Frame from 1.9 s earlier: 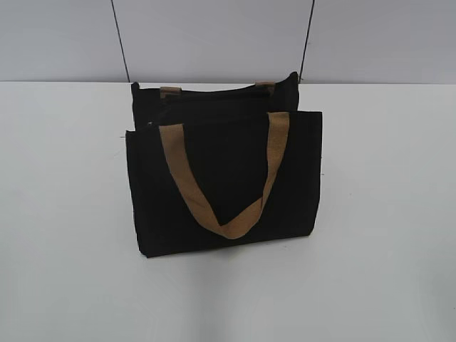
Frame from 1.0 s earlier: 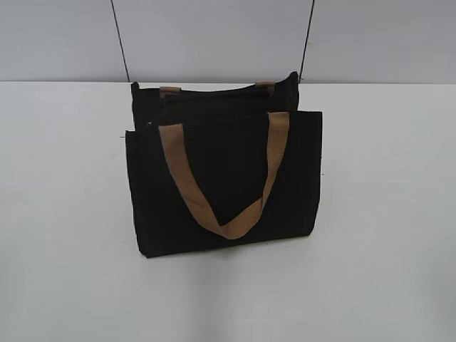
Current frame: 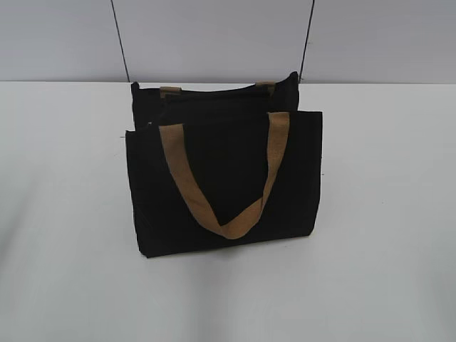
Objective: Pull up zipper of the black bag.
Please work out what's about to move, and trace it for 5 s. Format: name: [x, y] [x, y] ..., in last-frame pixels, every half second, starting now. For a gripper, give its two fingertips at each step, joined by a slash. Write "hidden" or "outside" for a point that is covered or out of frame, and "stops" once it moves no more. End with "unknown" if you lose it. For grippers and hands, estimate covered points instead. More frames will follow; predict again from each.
metal zipper pull: [150, 125] [149, 125] [143, 120] [137, 116] [136, 113] [140, 110] stops
robot's left gripper: outside [105, 162]/[118, 177] [146, 162]/[153, 177] [168, 174]/[169, 176] [127, 102]/[128, 103] [104, 75]/[105, 76] [111, 76]/[112, 77] [112, 67]/[113, 69] [114, 65]/[115, 66] stops
robot's right gripper: outside outside outside outside outside outside [299, 99]/[343, 94] [125, 99]/[158, 99] [116, 117]/[147, 117] [129, 118]/[145, 119] [147, 118]/[147, 118]

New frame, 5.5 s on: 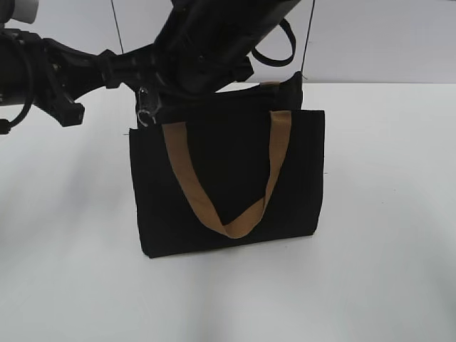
black tote bag with brown handles: [226, 166] [226, 166] [224, 164] [227, 167] [229, 169] [227, 168] [225, 168] [225, 169] [229, 169] [233, 171] [234, 171]
metal zipper pull: [145, 107] [143, 112] hidden [140, 114] [155, 109] [177, 101] [215, 97] [265, 98] [284, 101] [286, 105] [286, 105]
robot's left gripper: [113, 70]/[114, 72] [115, 69]/[116, 70] [117, 67]/[118, 69] [118, 65]/[119, 66] [115, 114]/[116, 115] [85, 112]/[87, 113] [79, 112]/[80, 112] [75, 111]/[76, 111] [53, 110]/[73, 111] [18, 70]/[52, 70] [1, 91]/[43, 98]
robot's right gripper: [153, 108]/[153, 108] [130, 112]/[147, 111] [122, 113]/[140, 114] [143, 121]/[144, 122] [152, 113]/[153, 113] [163, 116]/[164, 116] [219, 115]/[219, 115] [290, 116]/[291, 115] [312, 105]/[333, 98] [349, 49]/[384, 33] [444, 127]/outside

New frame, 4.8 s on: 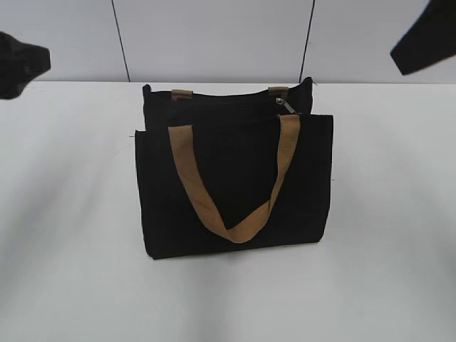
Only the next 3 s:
robot's left gripper: [6, 58]/[45, 61] outside/[14, 186] outside outside stops
robot's right gripper: [405, 65]/[443, 44] outside outside stops

